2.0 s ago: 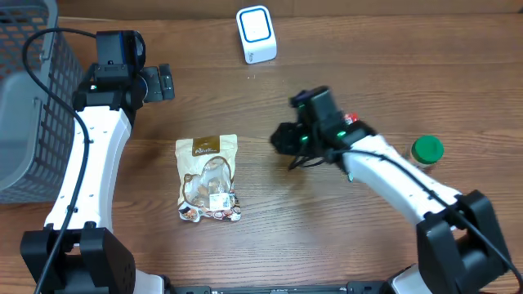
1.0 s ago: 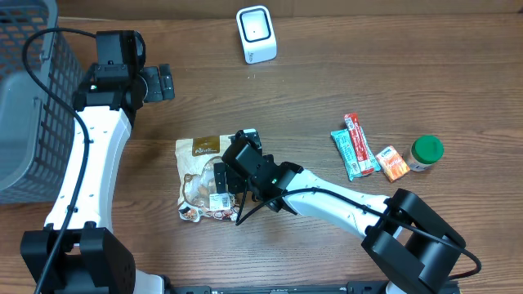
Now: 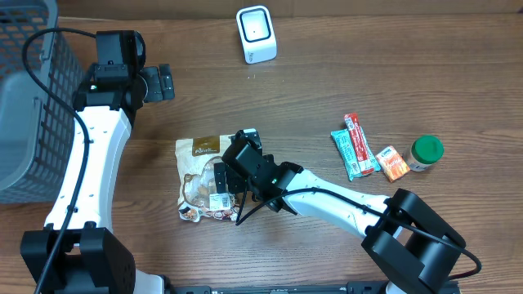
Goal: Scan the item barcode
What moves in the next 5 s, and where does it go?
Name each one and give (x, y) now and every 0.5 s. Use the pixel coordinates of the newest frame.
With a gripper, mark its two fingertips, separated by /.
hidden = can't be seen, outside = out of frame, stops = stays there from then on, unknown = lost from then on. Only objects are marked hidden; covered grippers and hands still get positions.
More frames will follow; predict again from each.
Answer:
beige and brown snack pouch: (208, 178) (208, 178) (208, 178) (208, 178) (208, 178) (208, 178) (208, 178) (216, 177) (249, 174) (250, 185) (244, 190)
robot's right gripper: (218, 174)/(253, 167) (218, 174)/(254, 167) (218, 174)/(253, 167) (218, 174)/(254, 167) (208, 165)/(244, 158) (199, 151)/(212, 146) (199, 142)/(202, 141) (204, 169)/(206, 168) (258, 163)/(258, 163) (256, 173)/(256, 173) (255, 197)/(256, 197)

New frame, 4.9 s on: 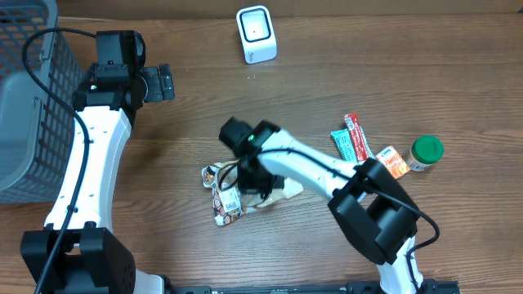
beige and brown snack pouch: (248, 188) (230, 198) (230, 198) (237, 191) (236, 188) (233, 187) (233, 187) (233, 187) (237, 178) (242, 166) (243, 163)
robot's right gripper: (259, 190)/(259, 190) (242, 199)/(242, 199) (237, 190)/(237, 190) (219, 231)/(219, 231) (220, 231)/(220, 231) (216, 211)/(216, 211) (215, 201)/(215, 201) (216, 213)/(216, 213) (224, 202)/(224, 202) (230, 173)/(252, 171) (248, 167)/(278, 166)

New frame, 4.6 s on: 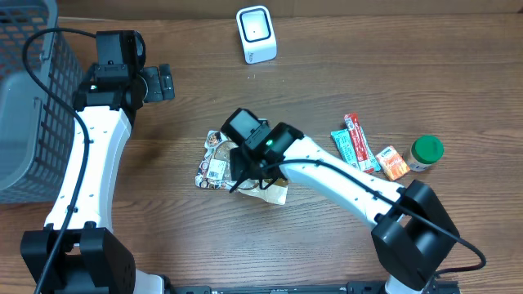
beige and brown snack pouch: (243, 163) (243, 163) (243, 163) (243, 163) (243, 163) (243, 163) (242, 164) (240, 165) (235, 166) (228, 166) (224, 166)
robot's left gripper: (119, 85)/(162, 79) (119, 85)/(162, 79) (119, 85)/(162, 79) (150, 125)/(186, 119) (194, 152)/(196, 152) (204, 162)/(206, 162) (202, 169)/(205, 168) (201, 170)/(204, 169) (200, 169)/(203, 169) (198, 168)/(202, 168) (188, 155)/(199, 154)
robot's right gripper: (237, 170)/(261, 169) (250, 167)/(279, 167) (251, 163)/(280, 163) (251, 163)/(280, 163) (251, 165)/(284, 168) (252, 168)/(284, 174) (252, 166)/(283, 171) (243, 167)/(270, 172) (242, 169)/(263, 174) (242, 168)/(248, 170) (242, 169)/(247, 170)

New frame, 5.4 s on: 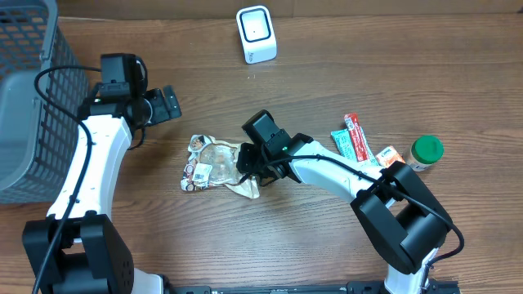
beige and brown snack pouch: (222, 166) (221, 107) (222, 2) hidden (264, 11) (266, 14) (268, 16) (269, 13) (279, 7) (294, 59) (308, 150)
robot's right gripper: (240, 166)/(245, 167) (248, 103)/(252, 102) outside outside (278, 11)/(281, 10) (277, 19)/(279, 18) (280, 15)/(282, 14) (283, 8)/(285, 7) (288, 6)/(290, 6) (307, 26)/(309, 24) (320, 144)/(349, 114)

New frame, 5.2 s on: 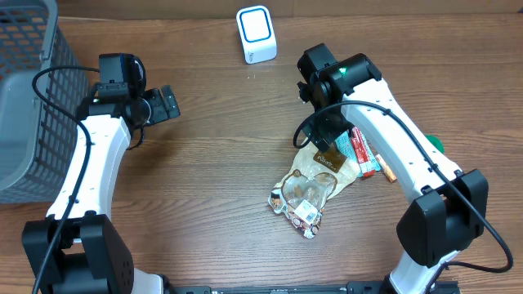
robot's right gripper: (324, 142)/(356, 115) (322, 143)/(355, 115) (322, 142)/(354, 115) (342, 117)/(389, 88) (428, 174)/(503, 147) (433, 216)/(507, 194) (381, 169)/(440, 150) (353, 170)/(395, 157) (349, 174)/(389, 162) stops

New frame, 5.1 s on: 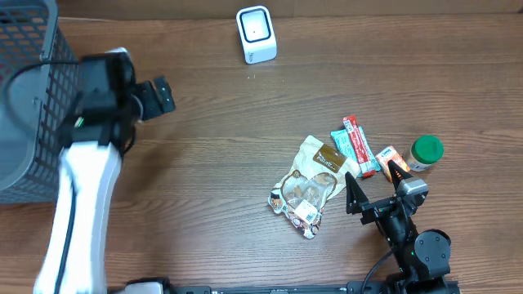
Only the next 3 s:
robot's left gripper: (125, 104)/(166, 91) (79, 121)/(134, 107) (69, 155)/(129, 152) (108, 158)/(160, 163) (135, 173)/(177, 172) stops

